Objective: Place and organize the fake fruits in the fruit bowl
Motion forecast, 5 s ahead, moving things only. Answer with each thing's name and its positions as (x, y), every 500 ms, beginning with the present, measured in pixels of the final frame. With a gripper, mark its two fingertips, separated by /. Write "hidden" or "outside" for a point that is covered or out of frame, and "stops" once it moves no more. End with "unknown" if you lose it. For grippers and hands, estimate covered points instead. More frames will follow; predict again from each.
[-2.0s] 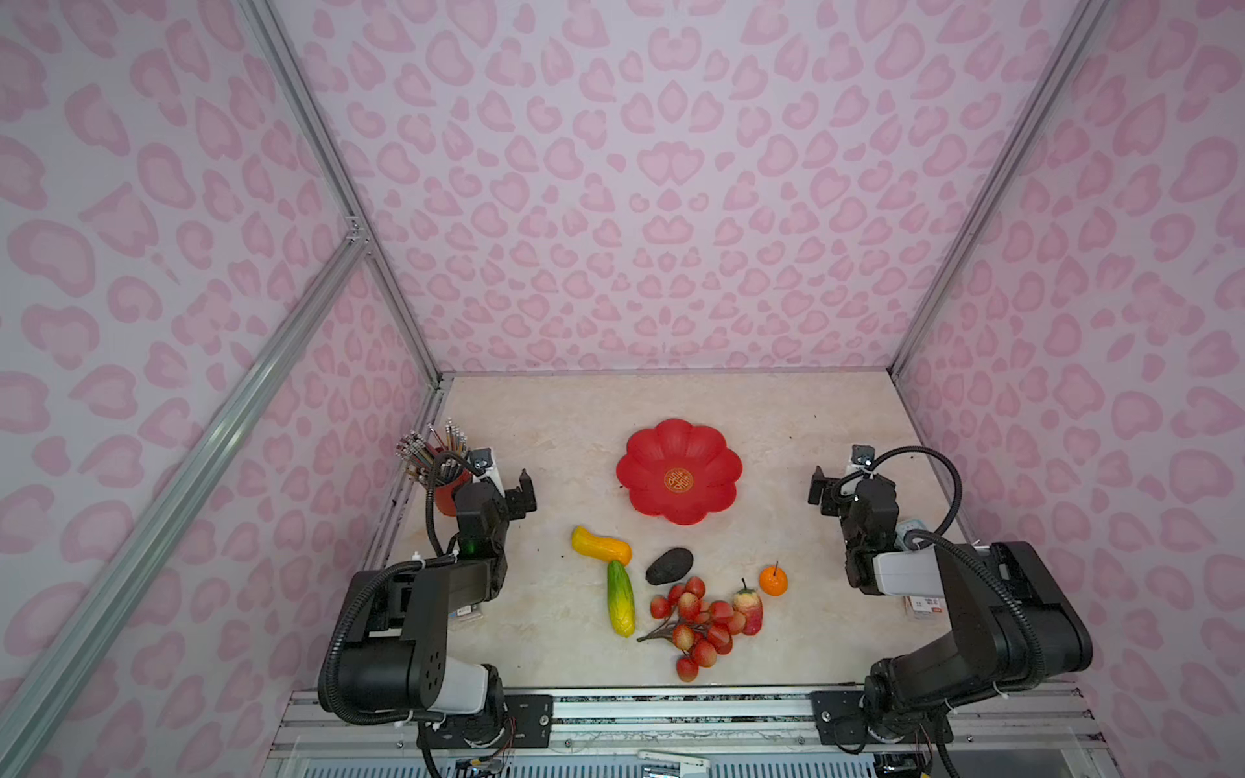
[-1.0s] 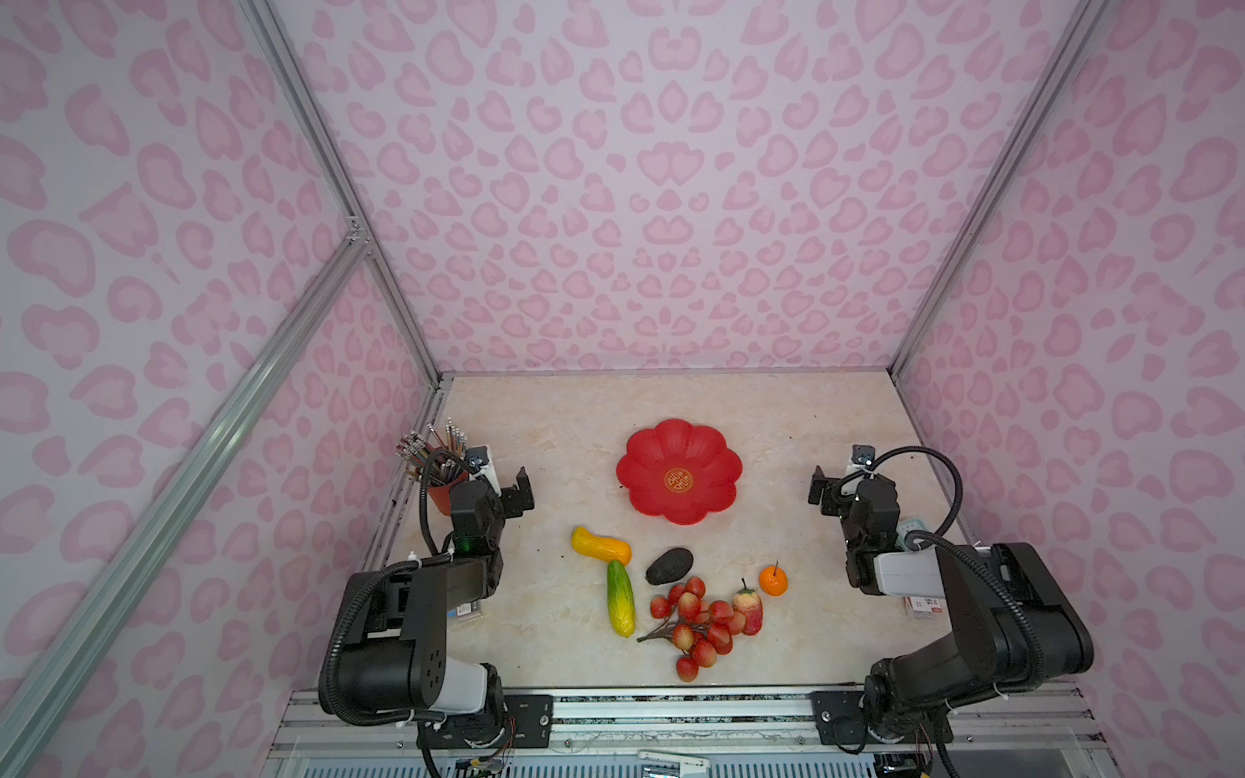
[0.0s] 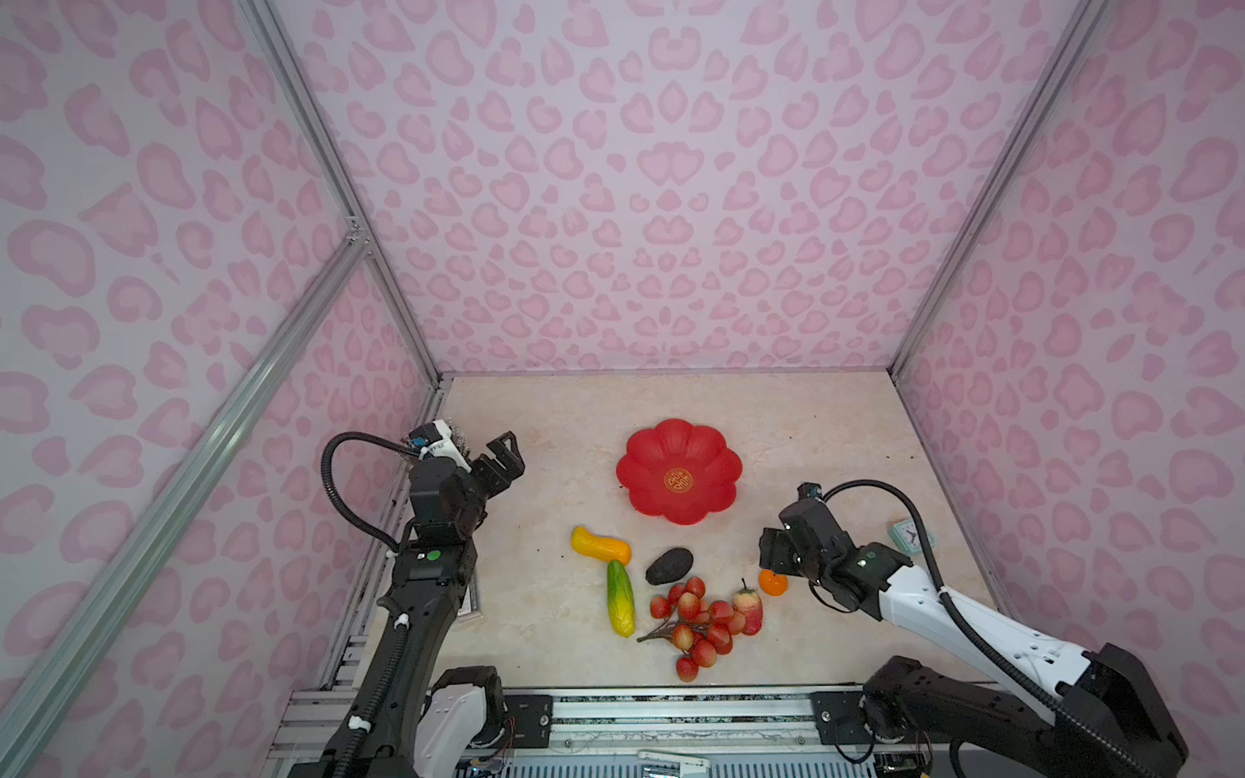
small orange: (772, 580) hidden hidden hidden hidden (685, 471) stops
green-yellow elongated fruit: (621, 597) (621, 597) (621, 597) (621, 597) (621, 597) (621, 597) (620, 598) (619, 600) (626, 542) (653, 482) (661, 478)
robot's left gripper: (472, 459)/(513, 435) (479, 464)/(520, 441) (483, 470)/(524, 447) (498, 485)/(536, 461) (535, 525)/(571, 507) (571, 558)/(609, 547) (595, 578)/(633, 577) (609, 592)/(631, 592) (624, 527)/(646, 530) (651, 460)/(670, 463) (658, 471)/(677, 474)
robot's right gripper: (760, 543)/(803, 549) (760, 570)/(796, 579) (764, 568)/(783, 573) (714, 472)/(734, 472) (674, 466)/(691, 464) (669, 459)/(703, 455) (705, 451)/(749, 452) (734, 468)/(780, 474) (745, 473)/(791, 481) (785, 496)/(833, 509) (803, 503)/(850, 520)

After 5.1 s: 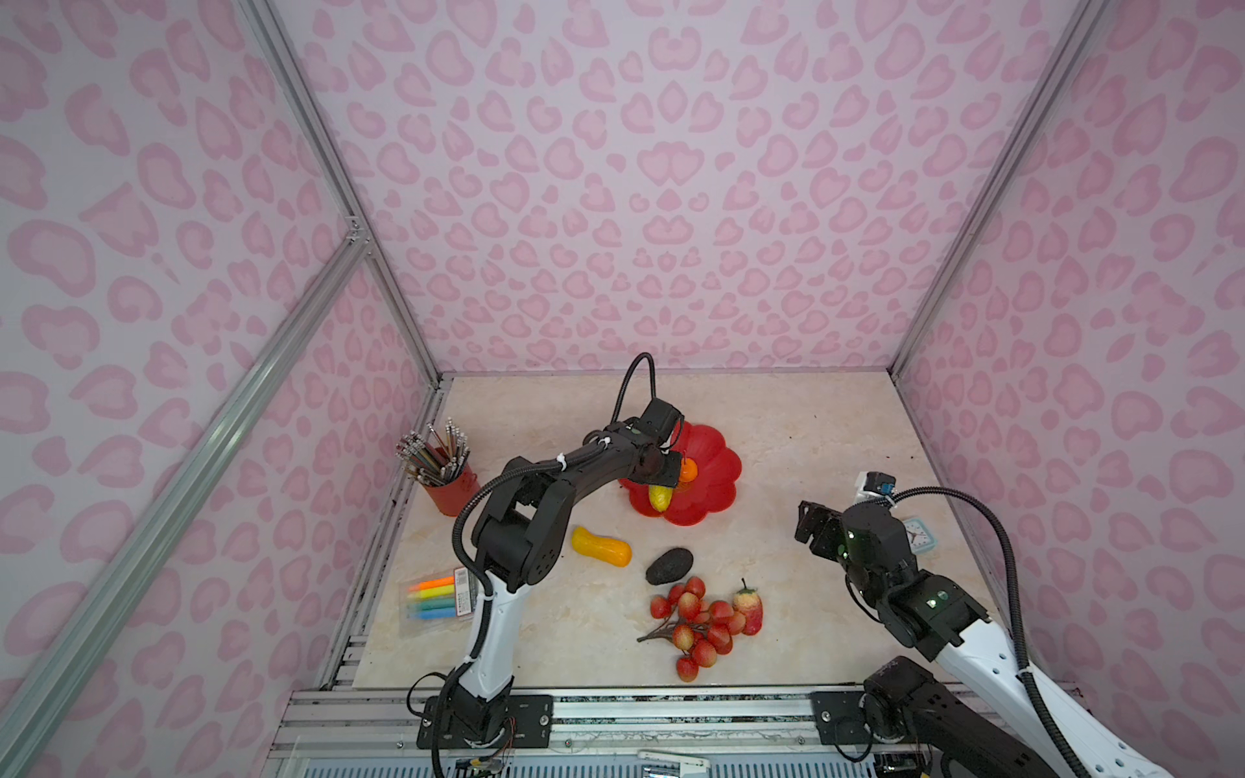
dark avocado: (669, 566) (669, 566) (669, 566) (669, 566) hidden hidden hidden hidden (693, 492) stops
robot's left gripper: (656, 473)/(677, 476) (649, 459)/(683, 461) (545, 431)/(596, 424) (476, 470)/(529, 451) (470, 471)/(524, 453) (467, 473)/(521, 454) (473, 476)/(526, 457) (498, 507)/(547, 488) (535, 535)/(579, 517) (560, 547)/(601, 529) (580, 547)/(616, 531)
robot's right gripper: (802, 504)/(849, 521) (772, 509)/(817, 519) (680, 532)/(723, 529) (640, 555)/(678, 548) (623, 570)/(659, 559) (631, 575)/(654, 568) (639, 520)/(660, 516) (673, 460)/(692, 457) (678, 481)/(705, 478) (688, 455)/(733, 458) (716, 474)/(763, 477)

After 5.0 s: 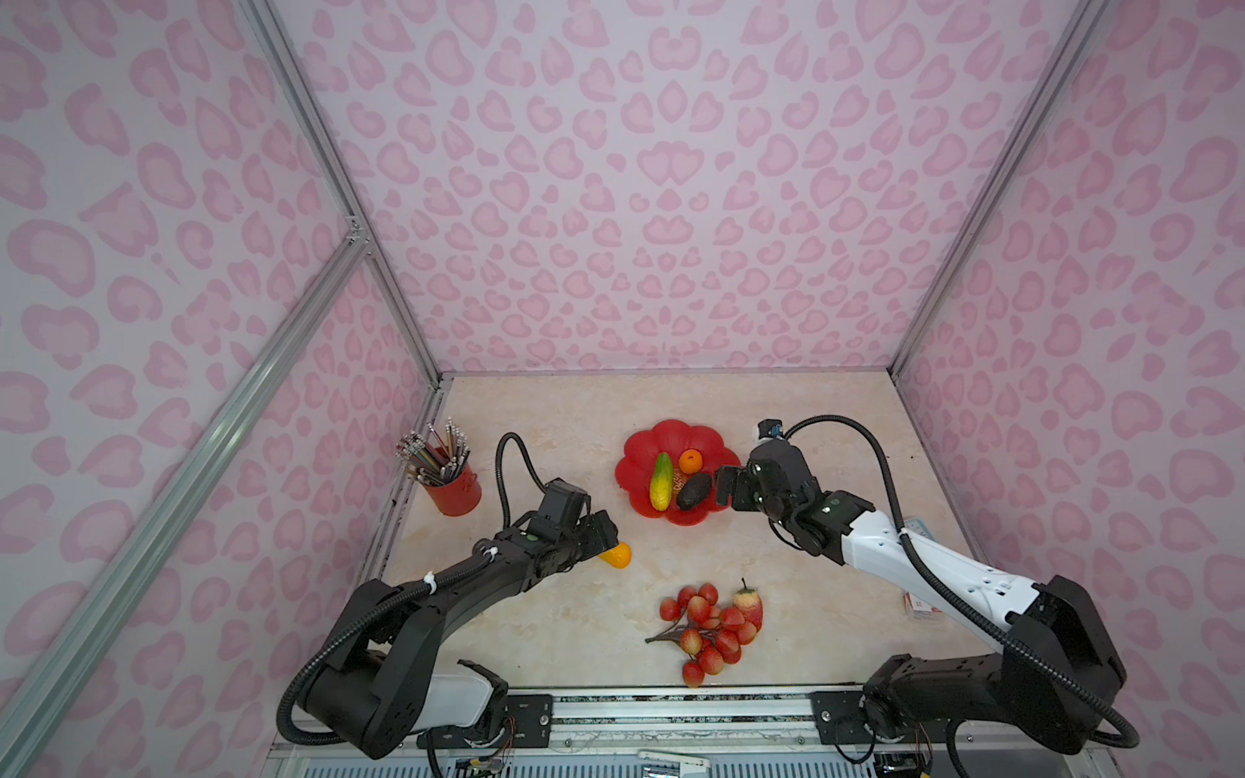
yellow-orange squash: (603, 547) (609, 538) (606, 510) (627, 462) (641, 459) (653, 466) stops
robot's left gripper: (580, 547)/(616, 531) (605, 541)/(622, 534) (597, 502)/(614, 500) (623, 454)/(640, 455) (636, 453)/(653, 453) (632, 443)/(665, 442) (534, 438)/(579, 423) (474, 483)/(515, 457) (467, 488)/(508, 461) stops
robot's right gripper: (716, 474)/(763, 477) (732, 481)/(780, 486) (743, 486)/(791, 495) (759, 494)/(806, 506) (771, 494)/(818, 507) (772, 494)/(821, 504) (705, 516)/(748, 500) (634, 622)/(647, 592) (655, 648)/(660, 621) (663, 651)/(666, 629) (666, 639)/(667, 630)

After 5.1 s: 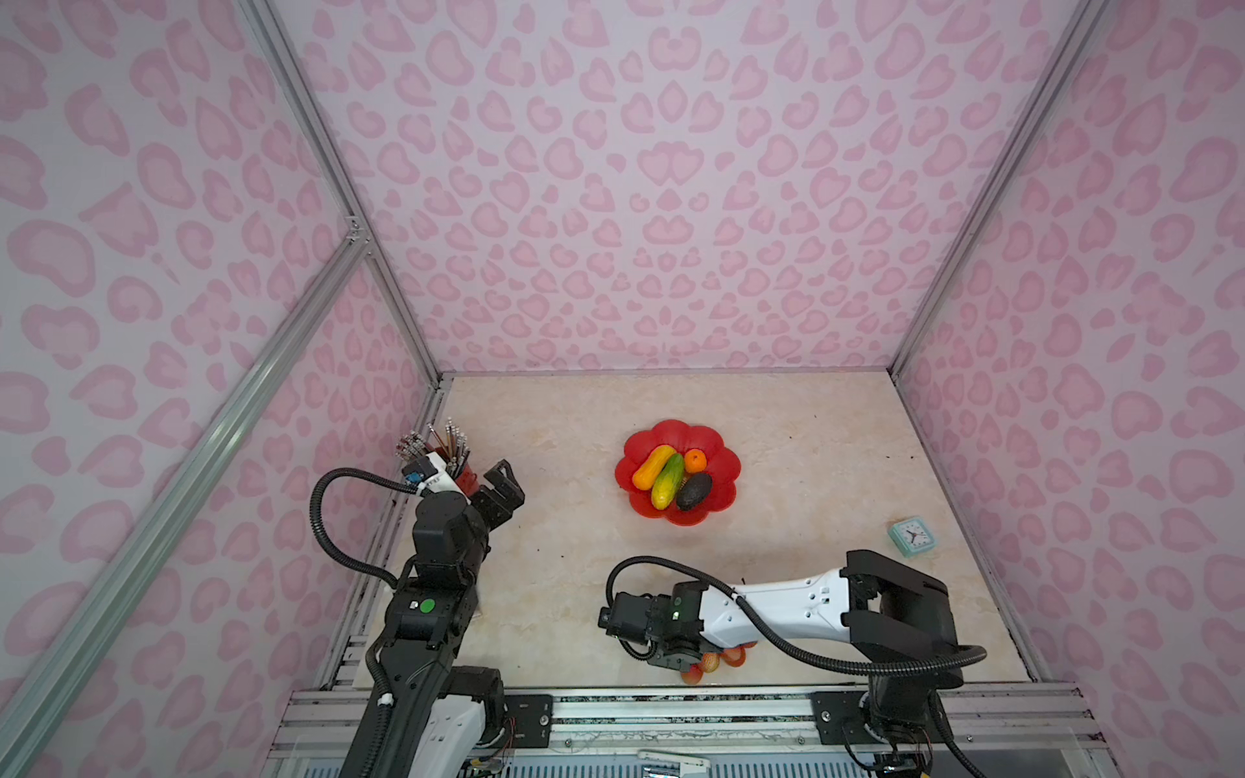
bunch of red lychees: (704, 630) (696, 620) (680, 599) (669, 558) (671, 503) (672, 484) stops
robot's right gripper: (666, 634)/(667, 628) (661, 607)/(662, 603) (656, 568)/(657, 567) (668, 533)/(669, 532) (683, 469)/(685, 469) (675, 455)/(676, 454) (661, 432)/(680, 427) (679, 447)/(724, 438) (722, 593)/(769, 584) (735, 603)/(758, 603) (734, 523)/(752, 525)

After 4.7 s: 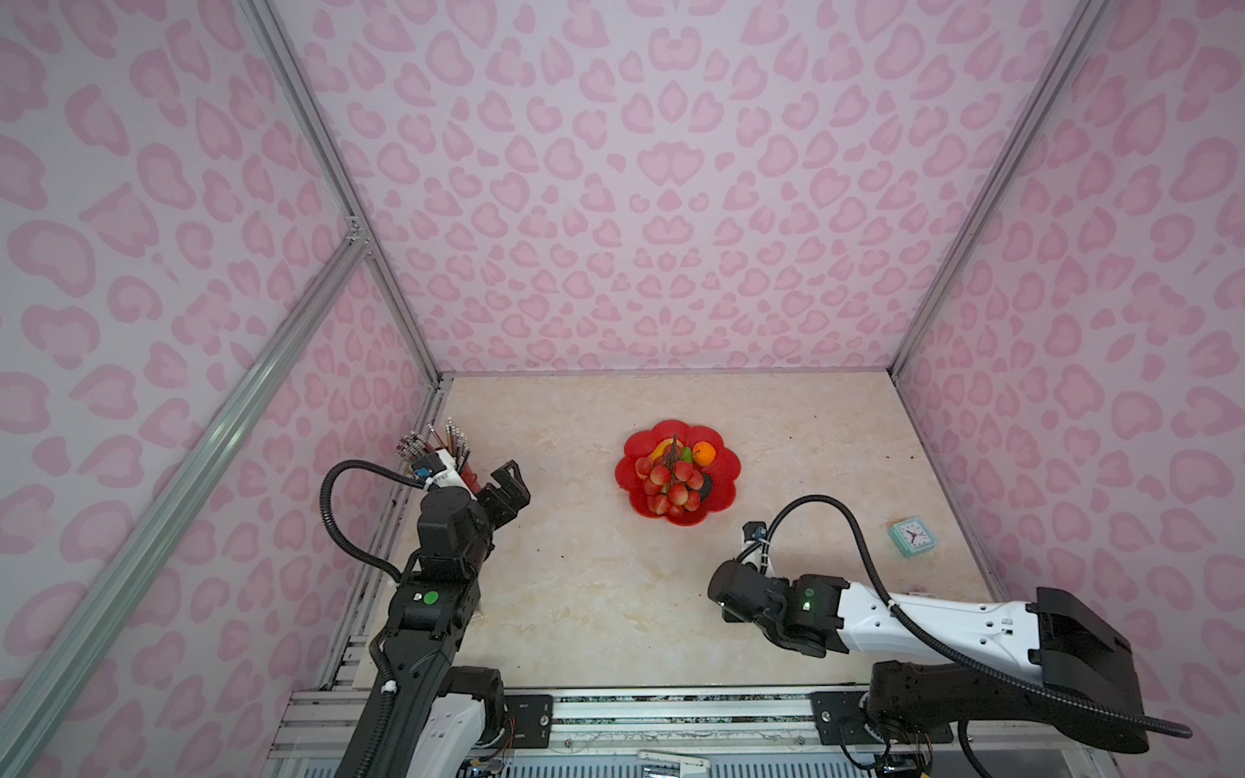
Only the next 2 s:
robot's right gripper: (727, 583)/(745, 583) (731, 483)/(748, 485) (704, 472)/(726, 474) (720, 448)/(769, 450) (837, 487)/(893, 498)

